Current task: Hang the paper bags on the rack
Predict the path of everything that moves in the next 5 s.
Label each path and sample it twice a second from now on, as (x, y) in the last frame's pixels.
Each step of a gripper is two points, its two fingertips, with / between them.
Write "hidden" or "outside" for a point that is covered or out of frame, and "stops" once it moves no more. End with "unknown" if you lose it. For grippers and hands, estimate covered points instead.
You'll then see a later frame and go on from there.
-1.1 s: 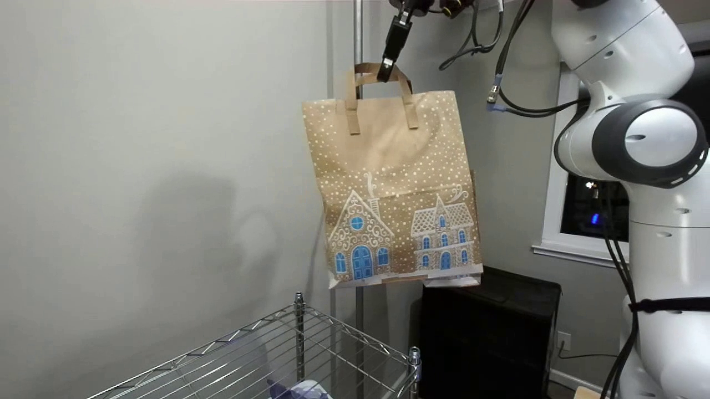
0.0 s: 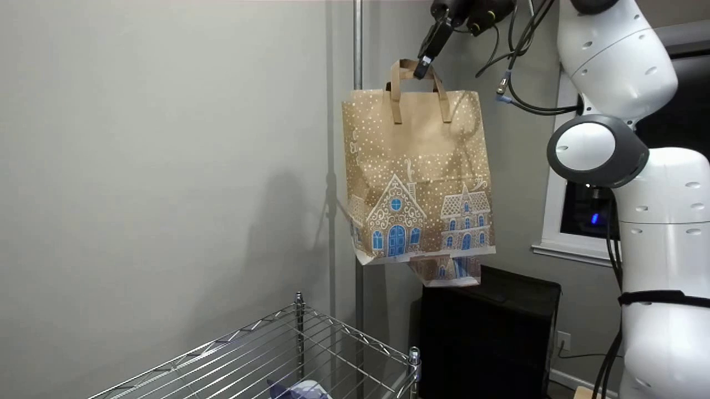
brown paper bag with house print: (418, 172) (428, 172) (435, 181) (432, 195) (436, 197) (440, 199) (438, 198) (426, 211) (414, 223) (411, 225) (419, 225)
gripper: (417, 78)/(417, 78) (425, 85)/(426, 85) (420, 102)/(420, 102) (415, 116)/(415, 115) (436, 122)/(436, 121) (435, 116)/(436, 115) (426, 111)/(426, 110) (429, 115)/(429, 114) (421, 116)/(423, 112) (414, 98)/(419, 88) (415, 54)/(410, 46)

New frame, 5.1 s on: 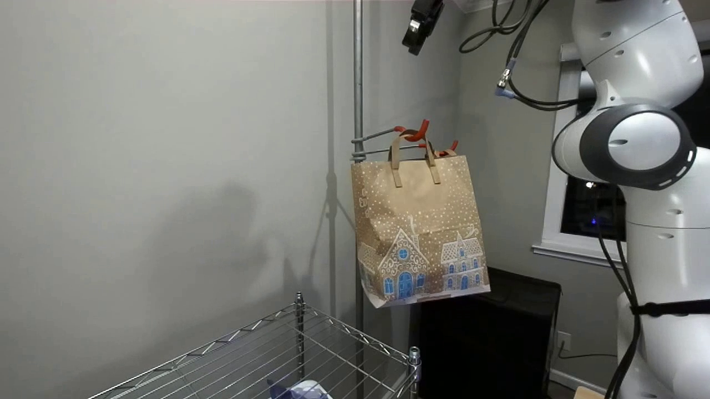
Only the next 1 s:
gripper: (413, 54)/(406, 47) (402, 75)/(383, 74) (393, 82)/(369, 88)

